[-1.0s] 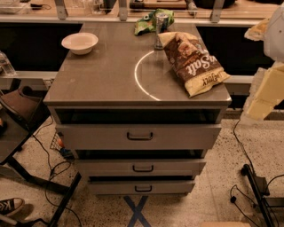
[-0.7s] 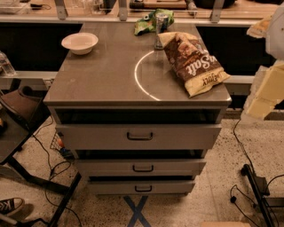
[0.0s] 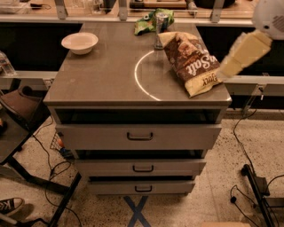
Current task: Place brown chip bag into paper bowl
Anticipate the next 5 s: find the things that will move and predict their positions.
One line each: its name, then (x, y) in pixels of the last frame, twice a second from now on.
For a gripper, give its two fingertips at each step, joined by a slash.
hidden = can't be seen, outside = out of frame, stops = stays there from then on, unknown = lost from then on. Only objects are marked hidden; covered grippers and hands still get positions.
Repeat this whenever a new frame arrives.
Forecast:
brown chip bag: (193, 63) (193, 63) (193, 63) (193, 63) (193, 63) (193, 63) (193, 63) (191, 63) (187, 64) stops
robot gripper: (221, 78)/(218, 74) (210, 60)/(207, 58) (199, 42)/(197, 43) (196, 44)/(194, 45) (186, 49)/(185, 50) (178, 56)/(179, 55) (175, 61)/(177, 58) (173, 64)/(176, 60) (174, 62)/(176, 59) stops

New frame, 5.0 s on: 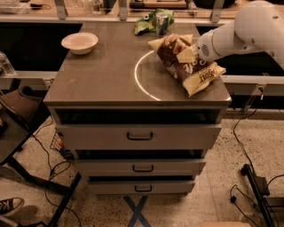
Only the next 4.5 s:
brown chip bag: (186, 63) (181, 40) (170, 25) (148, 28) (126, 32) (102, 37) (88, 43) (82, 48) (83, 57) (76, 67)
robot gripper: (173, 60)/(175, 58) (175, 35)/(176, 32) (162, 17)/(163, 15) (141, 22)/(142, 19) (119, 27)/(120, 24) (98, 33)/(99, 31) (86, 40)/(87, 37) (80, 43)/(81, 40) (79, 44)/(80, 39) (71, 51)/(73, 45)

